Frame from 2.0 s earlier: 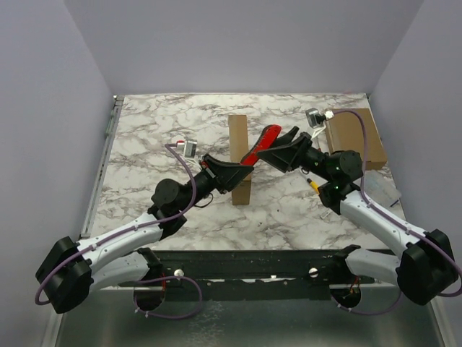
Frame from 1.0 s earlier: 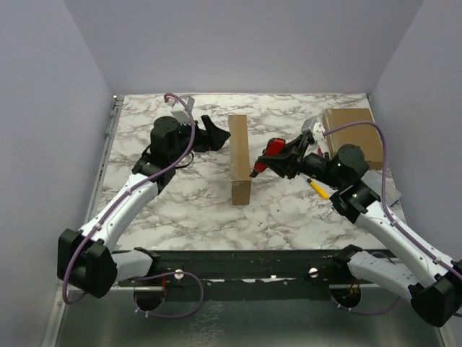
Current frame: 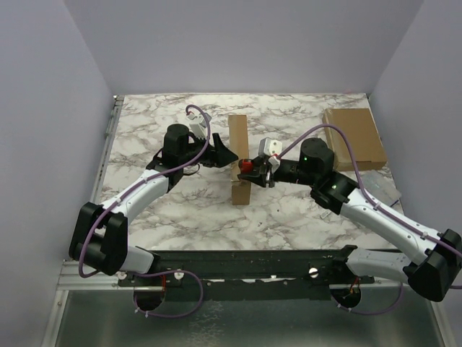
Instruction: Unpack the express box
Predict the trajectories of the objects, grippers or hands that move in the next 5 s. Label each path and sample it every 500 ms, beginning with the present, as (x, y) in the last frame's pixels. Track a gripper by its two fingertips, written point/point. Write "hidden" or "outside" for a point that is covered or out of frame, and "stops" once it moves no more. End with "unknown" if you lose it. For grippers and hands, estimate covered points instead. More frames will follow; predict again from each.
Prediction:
narrow taped cardboard box: (240, 159) (240, 159) (240, 158) (251, 159) (262, 160) (269, 160) stops
red utility knife: (245, 168) (245, 168) (243, 168) (245, 165) (248, 163) (250, 161) (251, 160) (249, 161) (245, 161) (238, 158) (233, 158)
robot's left gripper: (226, 154)/(237, 156) (227, 155)/(237, 156) (231, 155)/(241, 157) (246, 162)/(256, 163) (210, 157)/(226, 163) (227, 174)/(244, 191) (240, 164)/(256, 183) (238, 166)/(256, 183) (241, 170)/(254, 181) stops
robot's right gripper: (238, 173)/(239, 168) (238, 172)/(239, 166) (234, 171)/(235, 166) (235, 169)/(238, 163) (241, 159)/(245, 155) (241, 159)/(245, 156) (241, 157)/(246, 154) (239, 158)/(243, 155) (236, 159)/(240, 155) (228, 153)/(232, 150) (224, 152)/(228, 149)

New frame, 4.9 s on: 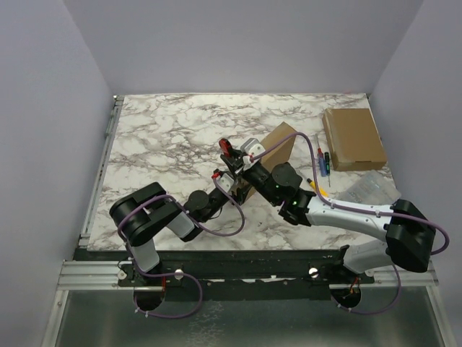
red utility knife: (232, 157) (239, 160) (241, 161) (244, 163) (245, 165) (244, 162) (239, 161) (242, 159) (247, 158) stops
robot's left gripper: (240, 172)/(253, 183) (236, 179)/(252, 193) (228, 168)/(246, 186) (221, 137)/(240, 147) (229, 143)/(251, 146) (238, 140)/(248, 143) (236, 138)/(247, 141) (234, 135)/(245, 139) (203, 151)/(226, 156) (224, 174)/(243, 187) (237, 163)/(255, 178)
robot's right gripper: (224, 152)/(228, 148) (232, 154)/(236, 150) (233, 158)/(237, 154) (234, 161)/(237, 157) (232, 162)/(236, 158) (232, 159)/(237, 155) (226, 161)/(238, 152) (230, 151)/(233, 149) (239, 154)/(243, 151) stops

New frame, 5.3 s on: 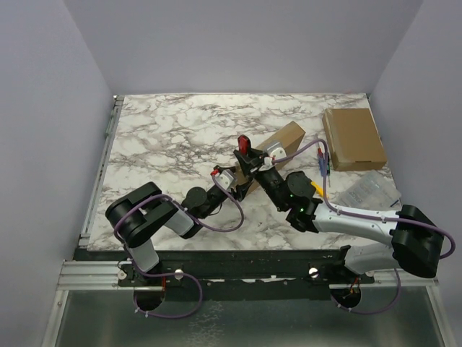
narrow taped cardboard box: (270, 159) (270, 160) (270, 160) (270, 160) (270, 160) (270, 160) (267, 158) (266, 158) (268, 165) (268, 168) (267, 169)
red utility knife: (246, 154) (244, 151) (247, 154) (240, 158) (233, 154) (225, 147) (219, 143) (219, 132) (256, 113) (304, 123) (334, 141)
robot's left gripper: (241, 167)/(253, 178) (241, 170)/(252, 181) (242, 170)/(253, 181) (242, 169)/(254, 181) (241, 169)/(253, 181) (241, 169)/(253, 181) (240, 169)/(252, 180) (237, 168)/(249, 178) (240, 173)/(252, 184) (230, 170)/(248, 185) (260, 133)/(283, 142)
robot's right gripper: (236, 149)/(241, 146) (234, 145)/(238, 142) (236, 149)/(240, 146) (231, 154)/(235, 151) (226, 149)/(230, 146) (220, 143)/(224, 139) (212, 139)/(216, 135) (209, 137)/(213, 133) (254, 93)/(260, 90) (304, 123)/(310, 122) (329, 141)/(335, 141)

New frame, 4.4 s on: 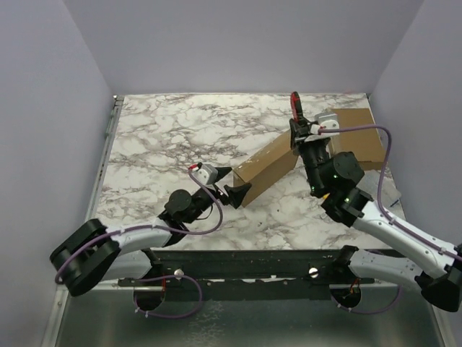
narrow taped cardboard box: (268, 168) (267, 168) (267, 169) (264, 172) (245, 190) (243, 188) stops
red utility knife: (297, 119) (328, 137) (355, 153) (350, 153) (321, 152) (299, 156) (291, 159) (283, 159) (278, 157) (275, 157) (281, 160)
robot's left gripper: (232, 169)/(251, 184) (250, 138)/(273, 147) (277, 132)/(299, 144) (277, 147)/(290, 159) (259, 171)/(268, 192) (258, 157)/(271, 181) (261, 143)/(279, 152) (270, 136)/(278, 132) (275, 134)/(282, 133) (270, 130)/(279, 130) (264, 136)/(283, 140)
robot's right gripper: (294, 118)/(300, 116) (325, 139)/(331, 138) (349, 147)/(355, 147) (344, 147)/(350, 147) (311, 148)/(317, 147) (293, 153)/(298, 151) (280, 158)/(285, 155) (271, 156)/(275, 152) (260, 154)/(273, 146) (258, 160)/(272, 152) (263, 160)/(267, 158)

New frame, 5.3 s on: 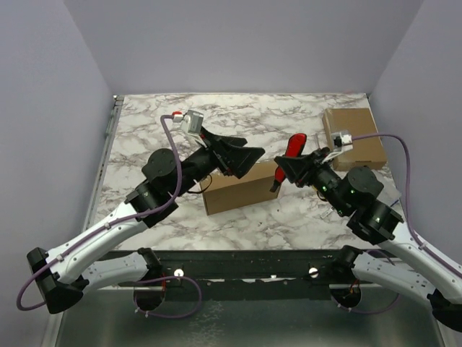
red utility knife: (288, 160) (287, 158) (287, 159) (287, 162) (286, 165) (284, 169) (285, 169) (286, 170) (289, 167) (294, 158) (300, 148)
robot's left gripper: (248, 140)/(265, 150) (280, 171)/(285, 178) (285, 175)/(286, 178) (283, 179)/(284, 183) (277, 181)/(277, 185) (275, 186)/(274, 191) (274, 189)/(274, 193) (276, 190)/(275, 194) (265, 164)/(274, 185) (255, 156)/(270, 179) (262, 154)/(273, 178)
robot's right gripper: (278, 156)/(281, 155) (276, 151)/(278, 150) (271, 159)/(273, 157) (270, 160)/(284, 151) (265, 176)/(271, 166) (261, 178)/(263, 170) (268, 176)/(271, 166) (263, 173)/(266, 164) (283, 147)/(287, 146) (300, 138)/(306, 137) (295, 134)/(301, 133)

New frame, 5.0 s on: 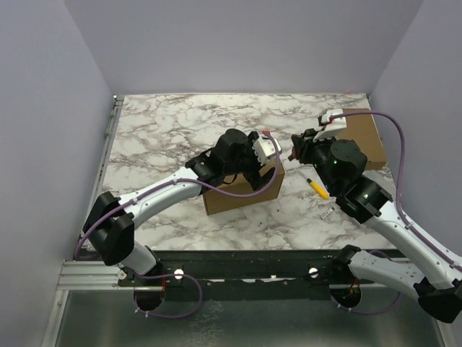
narrow taped cardboard box: (243, 188) (243, 188) (243, 189) (243, 189) (242, 189) (242, 190) (242, 190) (244, 191) (242, 192) (232, 190) (222, 188)
red utility knife: (300, 148) (295, 149) (290, 150) (290, 150) (288, 147) (286, 143) (284, 138) (291, 133) (297, 139) (296, 161) (296, 182)
robot's left gripper: (262, 154)/(273, 178) (261, 161)/(269, 177) (262, 164)/(269, 179) (262, 165)/(269, 180) (262, 165)/(269, 181) (263, 169)/(268, 186) (265, 171)/(269, 188) (267, 172)/(271, 189) (266, 172)/(271, 189) (245, 158)/(257, 171) (223, 148)/(239, 155)
robot's right gripper: (295, 134)/(301, 133) (287, 136)/(293, 135) (285, 138)/(291, 136) (284, 138)/(290, 137) (285, 140)/(290, 138) (279, 135)/(284, 134) (278, 130)/(284, 129) (278, 126)/(284, 125) (312, 110)/(319, 110) (308, 159)/(313, 159) (293, 183)/(298, 182)

